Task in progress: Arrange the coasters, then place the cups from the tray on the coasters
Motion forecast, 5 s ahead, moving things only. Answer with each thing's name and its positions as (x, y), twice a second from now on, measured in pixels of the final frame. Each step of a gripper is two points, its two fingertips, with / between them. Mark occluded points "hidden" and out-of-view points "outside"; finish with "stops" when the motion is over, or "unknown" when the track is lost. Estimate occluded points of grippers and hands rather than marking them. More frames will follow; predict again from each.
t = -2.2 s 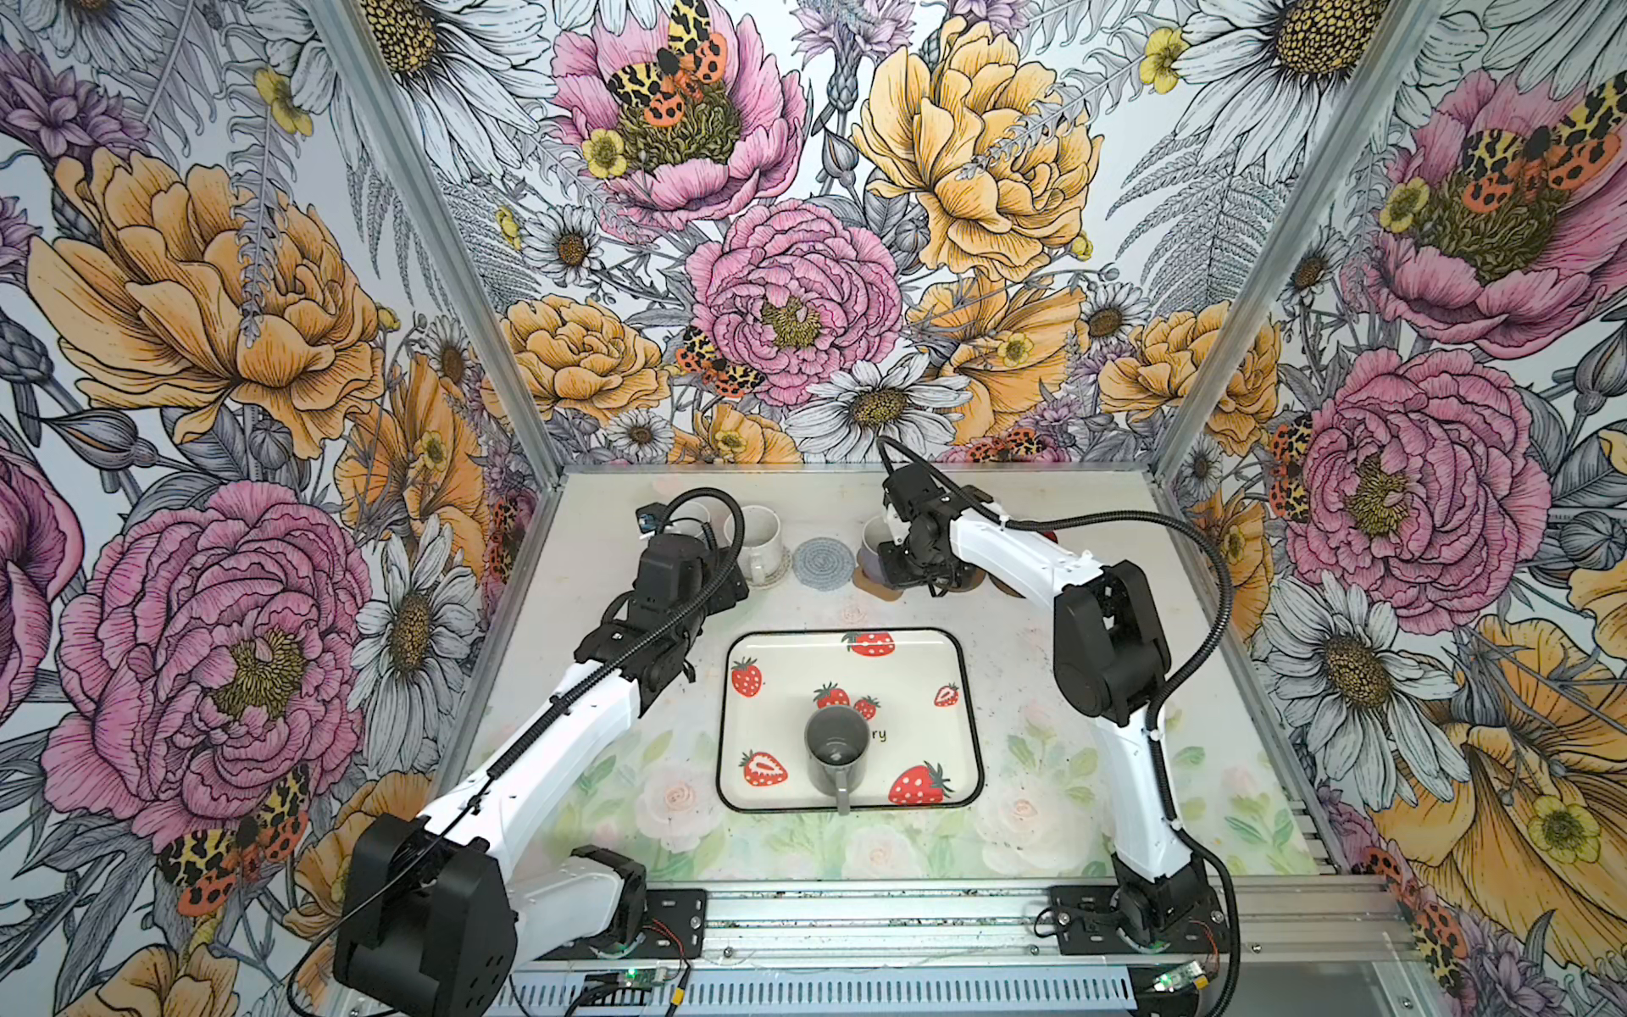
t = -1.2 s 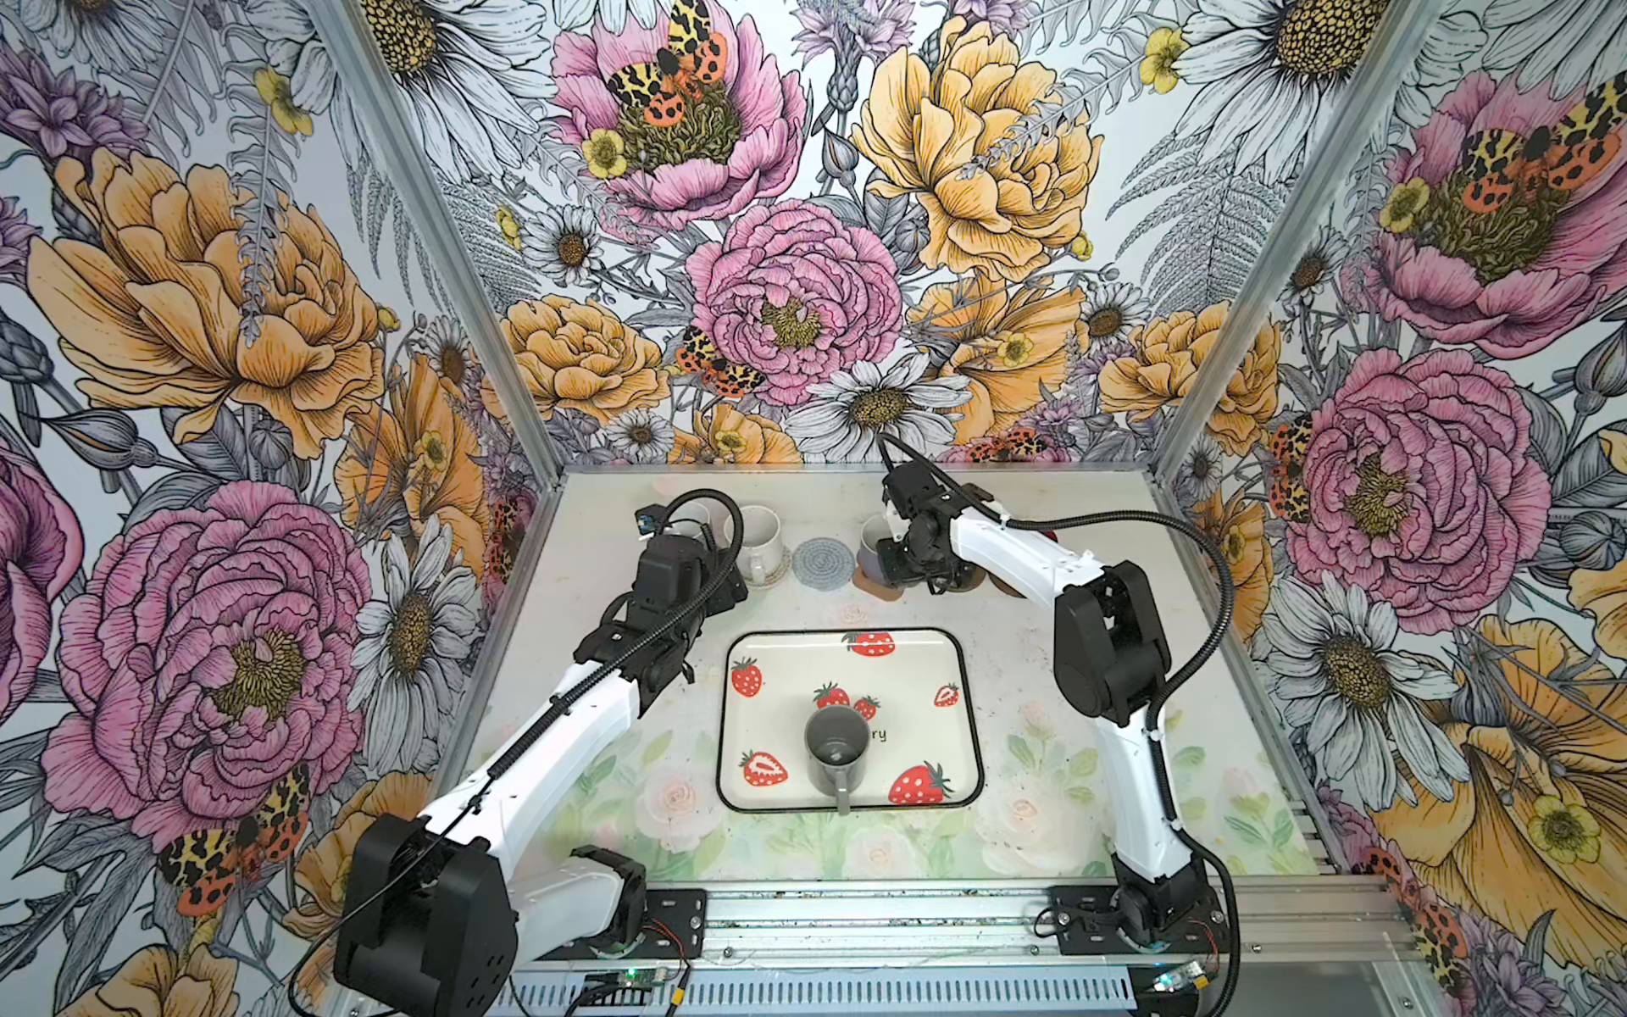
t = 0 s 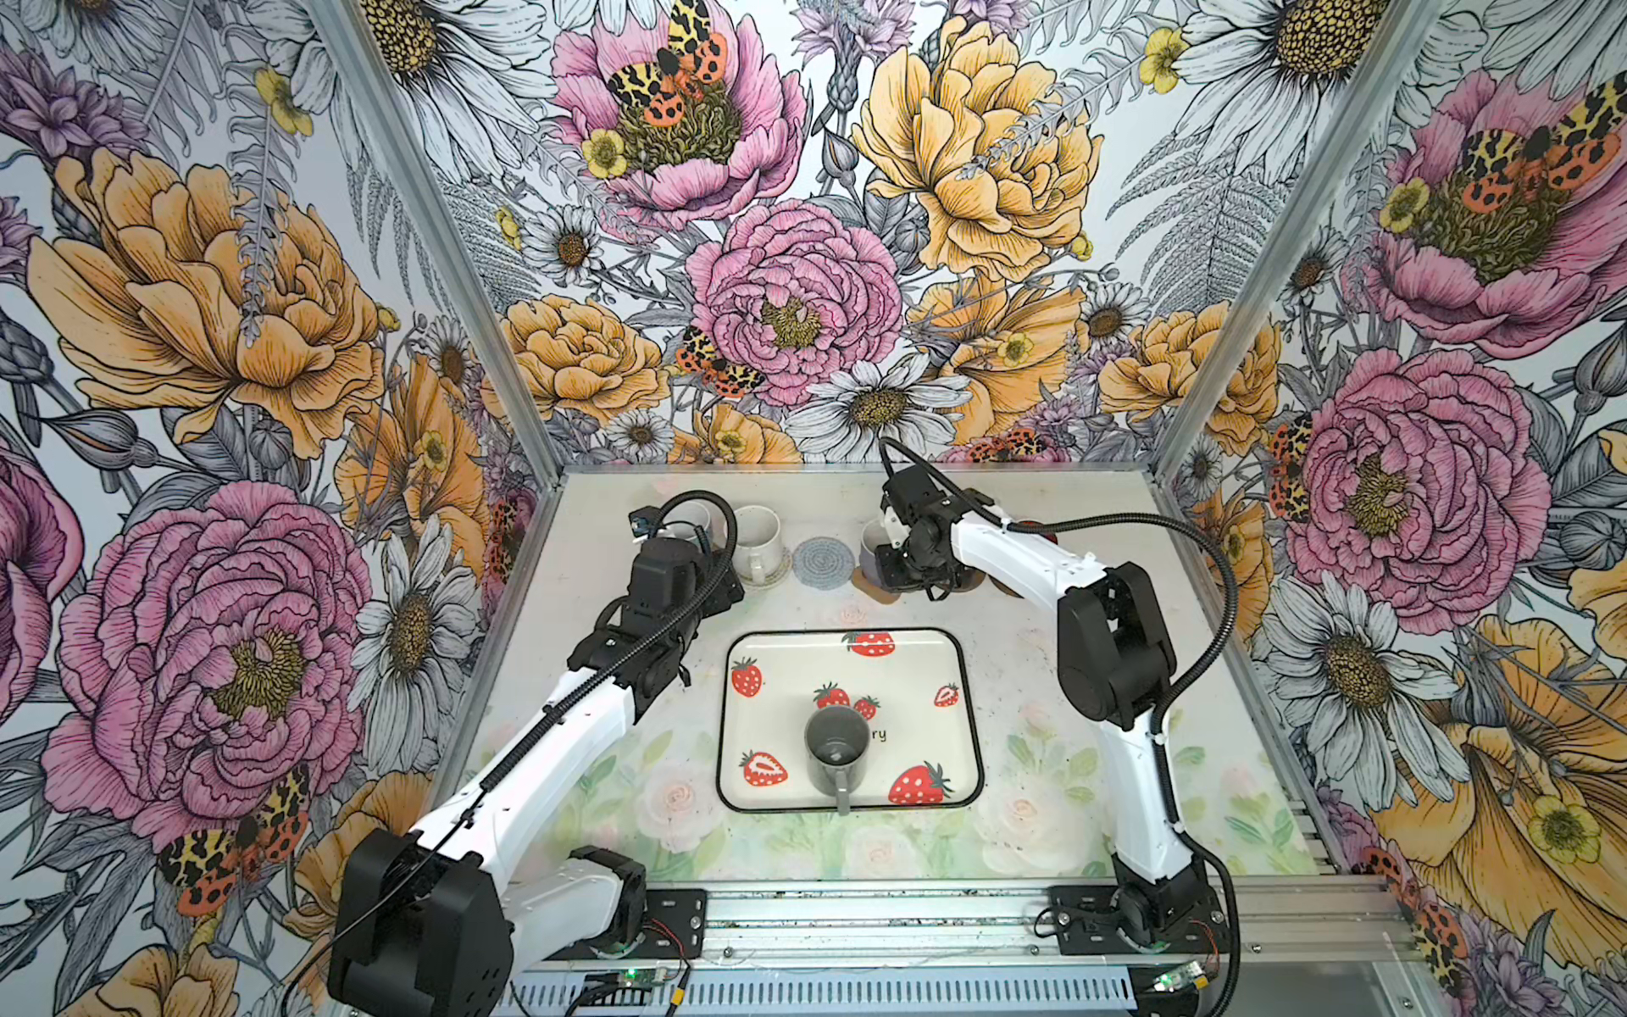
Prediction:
robot's left gripper: (673, 576)/(727, 557) (673, 579)/(727, 559) (672, 577)/(725, 558) (727, 566)/(778, 554) (792, 566)/(851, 573) (785, 627)/(841, 637) (776, 685)/(831, 698) (767, 730)/(822, 742) (782, 764)/(837, 782) (799, 781)/(858, 807) (809, 777)/(870, 796)
robot's right gripper: (883, 586)/(896, 584) (891, 574)/(906, 572) (913, 505)/(933, 505) (925, 529)/(947, 534) (933, 536)/(961, 543) (946, 537)/(976, 547) (944, 534)/(973, 544) (940, 536)/(969, 547) (932, 541)/(962, 551) stops

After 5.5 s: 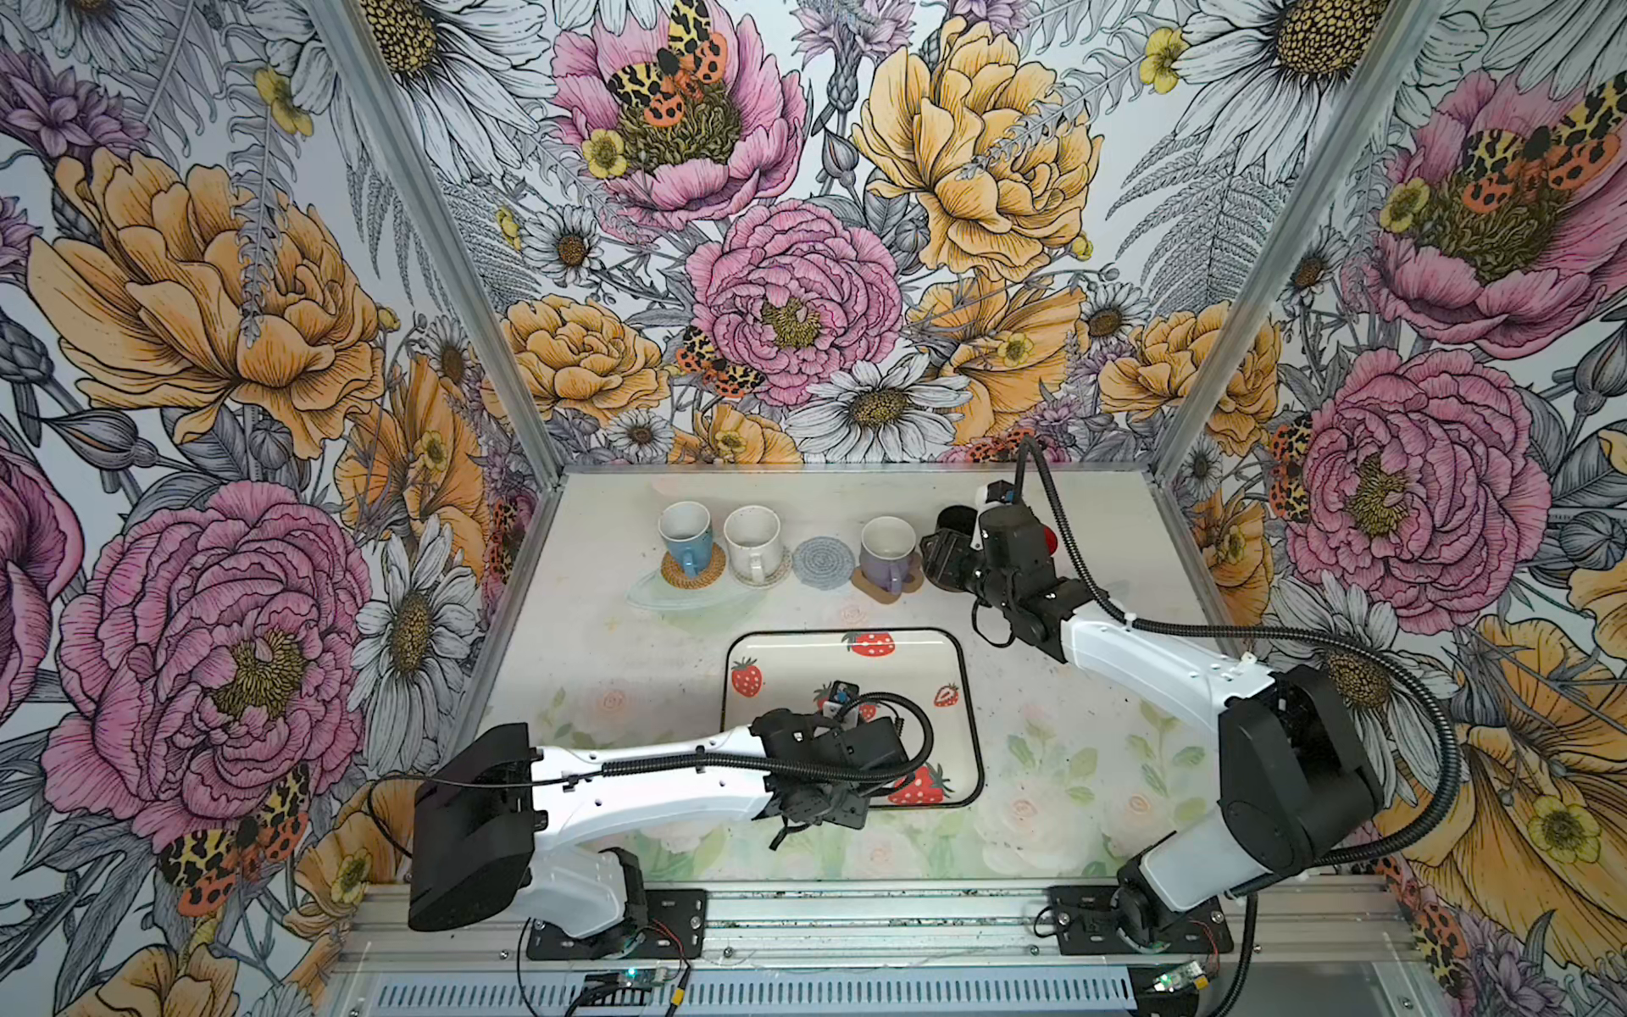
robot's left gripper: (812, 783)/(856, 795) (812, 786)/(835, 792) (813, 784)/(828, 788) (814, 783)/(824, 786) (814, 781)/(824, 783) (812, 769)/(821, 772) (800, 751)/(809, 753) (796, 714)/(805, 716) (795, 675)/(804, 676) (802, 635)/(811, 636) (818, 584)/(827, 585)

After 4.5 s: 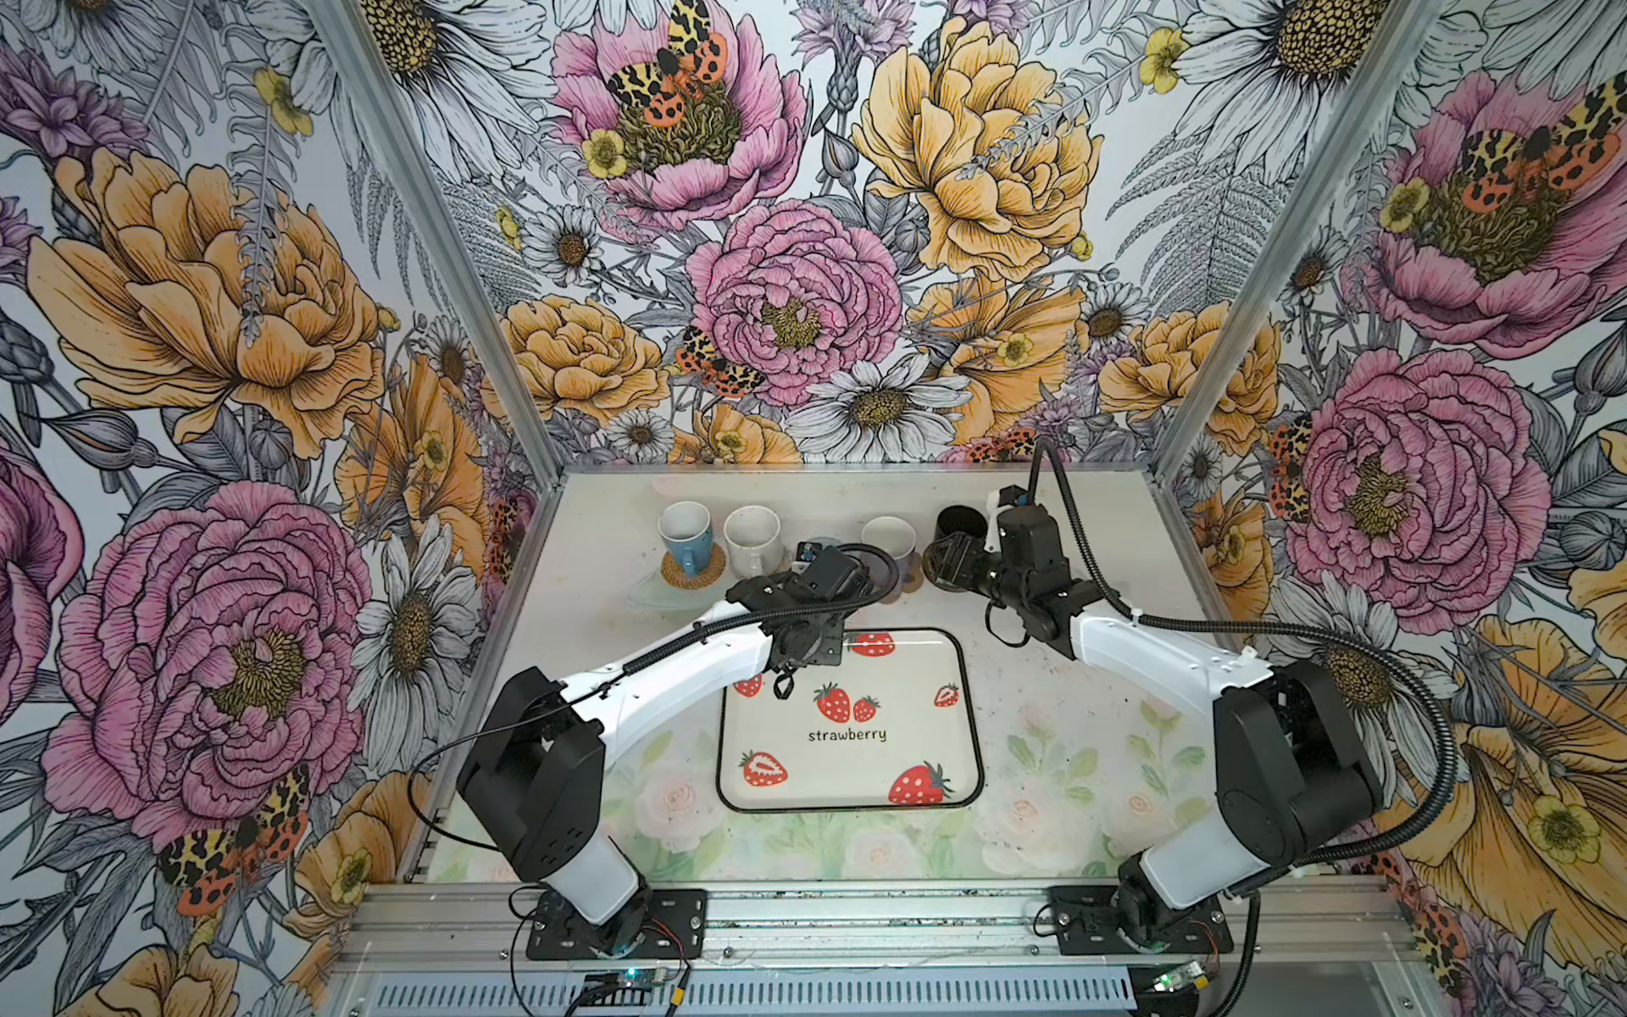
robot's left gripper: (802, 635)/(811, 636) (818, 584)/(827, 585) (820, 566)/(828, 567) stops
robot's right gripper: (935, 546)/(965, 558) (950, 543)/(979, 556) (969, 546)/(998, 561) stops

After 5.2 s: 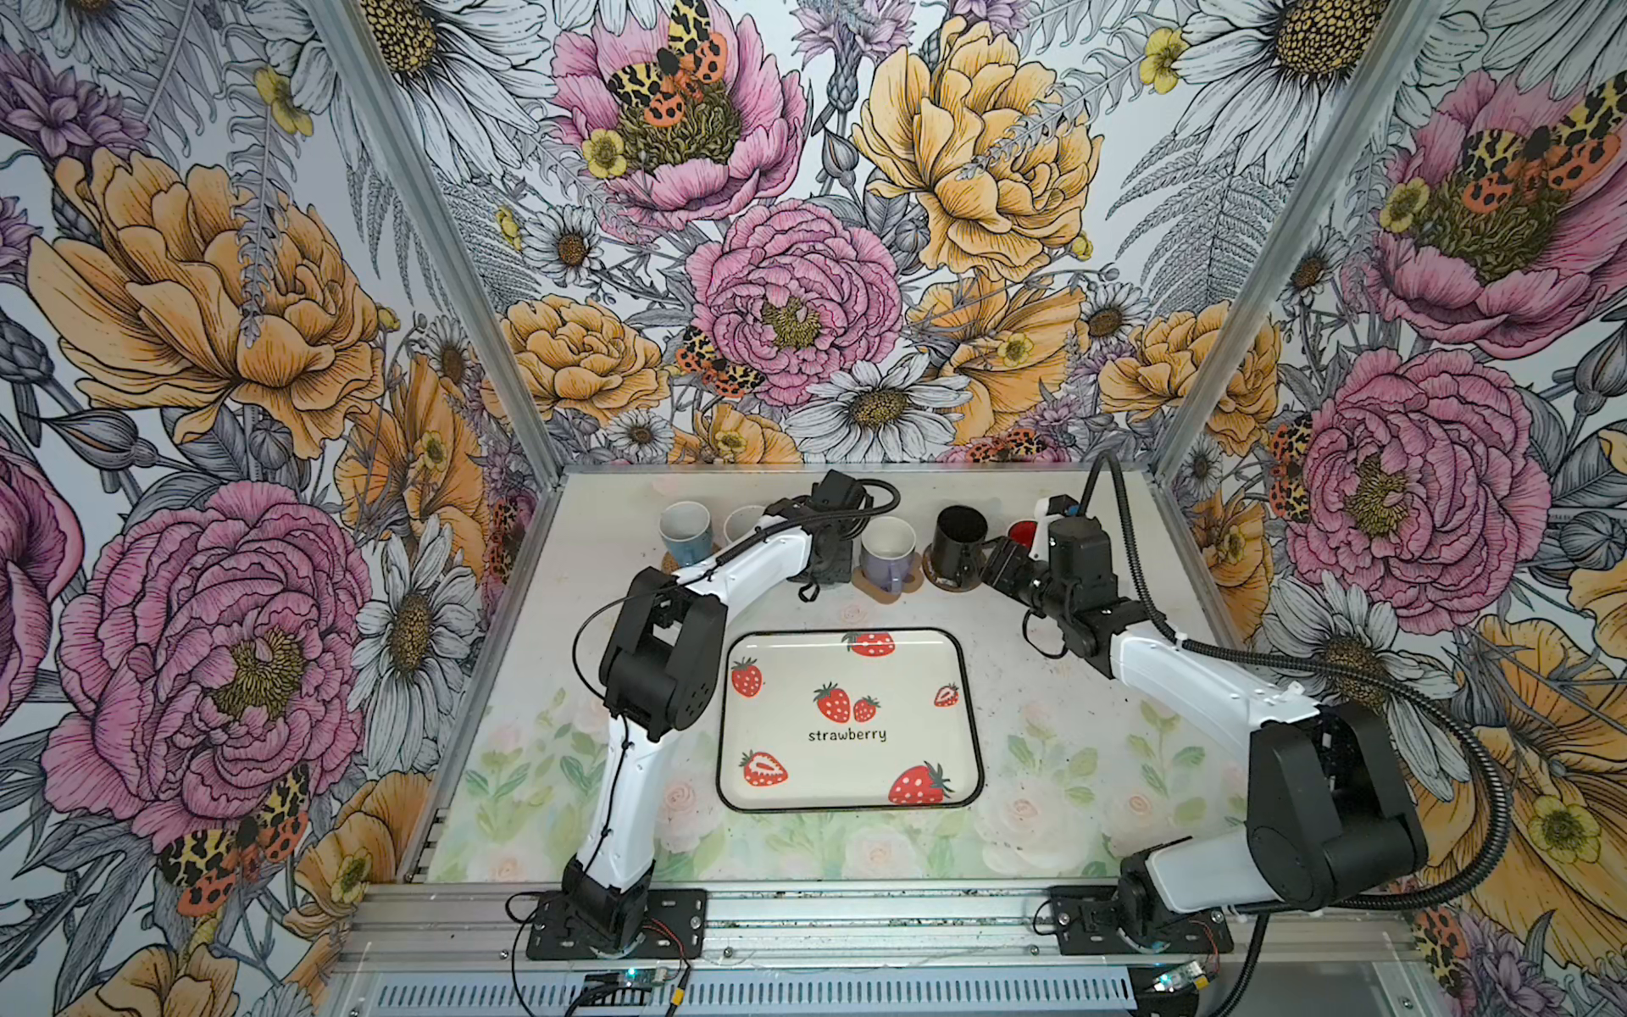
robot's left gripper: (815, 568)/(823, 569) (811, 563)/(832, 565) (801, 562)/(844, 565) (795, 566)/(851, 570) (790, 555)/(850, 558) (768, 541)/(832, 544) (729, 546)/(798, 550) (638, 569)/(713, 561) (599, 594)/(670, 584) (611, 603)/(677, 597) (617, 586)/(680, 584)
robot's right gripper: (974, 548)/(1002, 563) (975, 548)/(1002, 563) (975, 548)/(1002, 563) (974, 549)/(1001, 565) (973, 549)/(1003, 565) (966, 544)/(1003, 565) (976, 536)/(1022, 561) (1011, 520)/(1064, 538) (1055, 576)/(1130, 575) (1087, 595)/(1155, 603) (1068, 594)/(1125, 599)

